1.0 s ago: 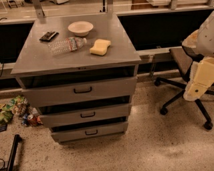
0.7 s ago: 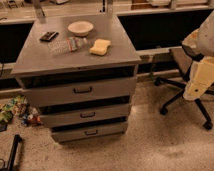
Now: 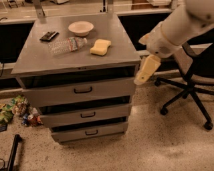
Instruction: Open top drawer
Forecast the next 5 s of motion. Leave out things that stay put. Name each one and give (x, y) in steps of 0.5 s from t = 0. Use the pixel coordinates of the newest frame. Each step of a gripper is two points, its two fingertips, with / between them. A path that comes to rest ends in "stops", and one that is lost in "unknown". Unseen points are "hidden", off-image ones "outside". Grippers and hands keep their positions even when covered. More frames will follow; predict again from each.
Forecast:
white robot gripper with yellow fingers: (138, 82)/(140, 41) (118, 78)/(120, 41) (116, 82)/(119, 45) (115, 91)/(118, 51) (114, 106)/(117, 59) (113, 120)/(116, 68) (108, 120)/(111, 71) (100, 112)/(102, 71) (93, 104)/(94, 71) (95, 105)/(96, 72) (97, 106)/(98, 73)

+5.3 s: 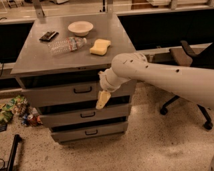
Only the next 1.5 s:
white robot gripper with yellow fingers: (99, 107)/(99, 73) (97, 103)/(98, 79) (98, 104)/(99, 76) (98, 107)/(101, 72)

